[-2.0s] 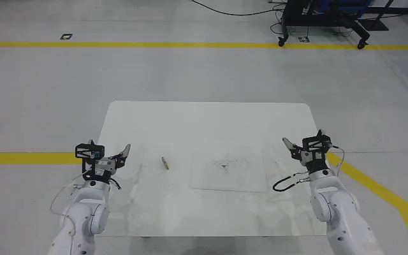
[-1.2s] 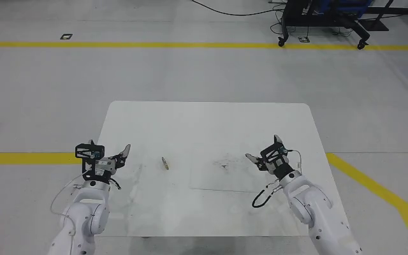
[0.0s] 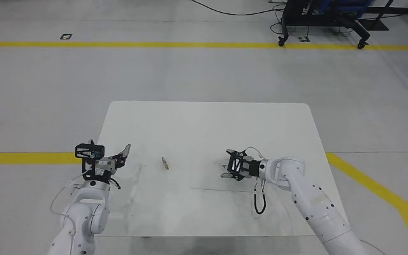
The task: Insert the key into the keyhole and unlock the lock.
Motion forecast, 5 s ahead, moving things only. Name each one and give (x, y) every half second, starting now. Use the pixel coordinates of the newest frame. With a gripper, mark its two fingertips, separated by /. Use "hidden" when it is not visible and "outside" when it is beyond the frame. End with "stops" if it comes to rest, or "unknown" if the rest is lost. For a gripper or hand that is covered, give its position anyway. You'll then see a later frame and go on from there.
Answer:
small silver key: (224, 166) (225, 163) (227, 163) (227, 161) (227, 159) (228, 157) (229, 156) (232, 161) (229, 161) (227, 155) (219, 150)
robot's left gripper: (93, 142)/(133, 146) (93, 142)/(133, 146) (93, 142)/(133, 146) (116, 129)/(155, 143) (172, 124)/(197, 154) (189, 129)/(207, 159) (190, 129)/(208, 157) (184, 111)/(208, 139) (173, 109)/(204, 137) (158, 97)/(185, 117) (190, 127)/(206, 155)
robot's right gripper: (222, 178)/(229, 149) (223, 165)/(223, 164) (225, 164)/(225, 164) (225, 165)/(225, 164) (225, 161)/(225, 160) (224, 157)/(224, 157) (226, 155)/(226, 154) (229, 164)/(229, 163) (229, 163)/(229, 162) (228, 148)/(228, 148) (219, 149)/(219, 149)

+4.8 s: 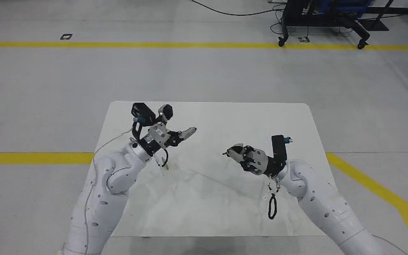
small silver key: (227, 153) (207, 145) (208, 140) (208, 138) (208, 137) (208, 137) (208, 137) (208, 135) (206, 131) (209, 140) (215, 156)
robot's left gripper: (170, 107)/(196, 131) (197, 130)/(199, 150) (198, 129)/(200, 141) (205, 133)/(207, 139) (207, 138)/(208, 138) (208, 137)/(210, 142) (209, 140)/(209, 140) (206, 136)/(206, 136) (202, 130)/(203, 131) (203, 135)/(204, 135) (214, 163)/(214, 163)
robot's right gripper: (227, 150)/(227, 150) (208, 140)/(208, 140) (210, 134)/(210, 134) (208, 135)/(208, 135) (208, 134)/(208, 134) (207, 135)/(207, 134) (208, 135)/(208, 135) (209, 135)/(208, 133) (216, 144)/(211, 129) (214, 149)/(213, 132) (232, 163)/(228, 146)

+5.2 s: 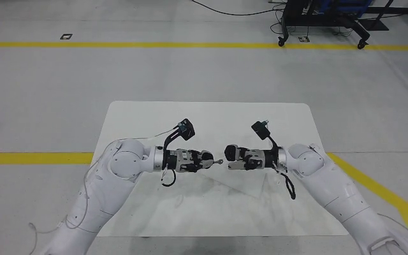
small silver key: (218, 162) (219, 161) (219, 161) (219, 160) (220, 160) (225, 155) (230, 150) stops
robot's left gripper: (215, 162)/(215, 163) (215, 161)/(215, 162) (216, 161)/(216, 161) (216, 161)/(216, 161) (217, 161)/(217, 161) (207, 142)/(215, 168) (193, 132)/(210, 162) (147, 160)/(179, 183) (146, 158)/(179, 171) (155, 157)/(174, 163) (162, 159)/(174, 163)
robot's right gripper: (230, 167)/(226, 151) (223, 161)/(222, 157) (222, 162)/(221, 157) (221, 161)/(220, 158) (220, 160)/(220, 160) (233, 148)/(233, 148) stops

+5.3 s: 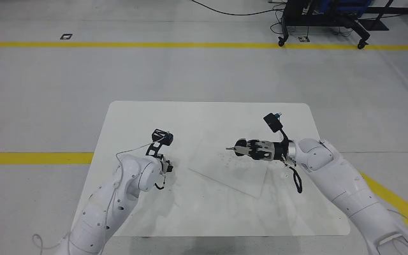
small silver key: (231, 149) (231, 149) (231, 149) (231, 149) (231, 149) (231, 149) (222, 143) (216, 139) (211, 136) (208, 133) (206, 133)
brass padlock: hidden (167, 160) (166, 160) (168, 160) (177, 145) (181, 141) (195, 138) (199, 133) (198, 128) stops
robot's left gripper: (162, 161)/(173, 165) (167, 163)/(167, 163) (160, 159)/(172, 163) (166, 160)/(166, 160) (170, 147)/(171, 147) (182, 132)/(182, 132) (203, 128)/(203, 128) (198, 121)/(198, 121) stops
robot's right gripper: (233, 148)/(233, 148) (233, 148)/(233, 148) (233, 148)/(233, 148) (233, 148)/(233, 148) (233, 148)/(233, 148) (233, 148)/(233, 148) (222, 142)/(221, 142) (224, 130)/(224, 130) (227, 125)/(227, 125) (208, 135)/(208, 136) (207, 137)/(207, 138)

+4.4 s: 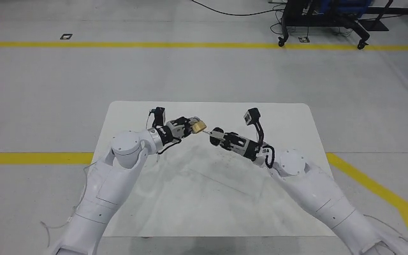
robot's right gripper: (210, 133)/(210, 133) (208, 138)/(208, 138) (208, 132)/(208, 132) (211, 129)/(211, 129) (209, 130)/(209, 130) (202, 136)/(202, 136) (206, 133)/(206, 133) (206, 133)/(206, 133) (210, 130)/(210, 130) (209, 130)/(209, 130) (203, 134)/(203, 134)

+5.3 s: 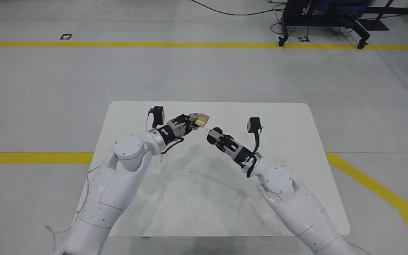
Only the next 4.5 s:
small silver key: (208, 131) (213, 127) (214, 131) (215, 131) (214, 135) (212, 140) (213, 141) (212, 140) (212, 138) (211, 137)
brass padlock: (200, 119) (199, 122) (204, 129) stops
robot's left gripper: (199, 116)/(199, 115) (199, 117)/(199, 117) (206, 124)/(206, 123) (207, 124)/(207, 124) (206, 122)/(206, 122) stops
robot's right gripper: (209, 131)/(209, 131) (214, 128)/(214, 128) (214, 129)/(214, 129) (218, 127)/(218, 127) (213, 133)/(213, 133) (214, 144)/(214, 144) (213, 144)/(213, 144) (213, 141)/(213, 141) (212, 139)/(212, 139) (209, 138)/(209, 138)

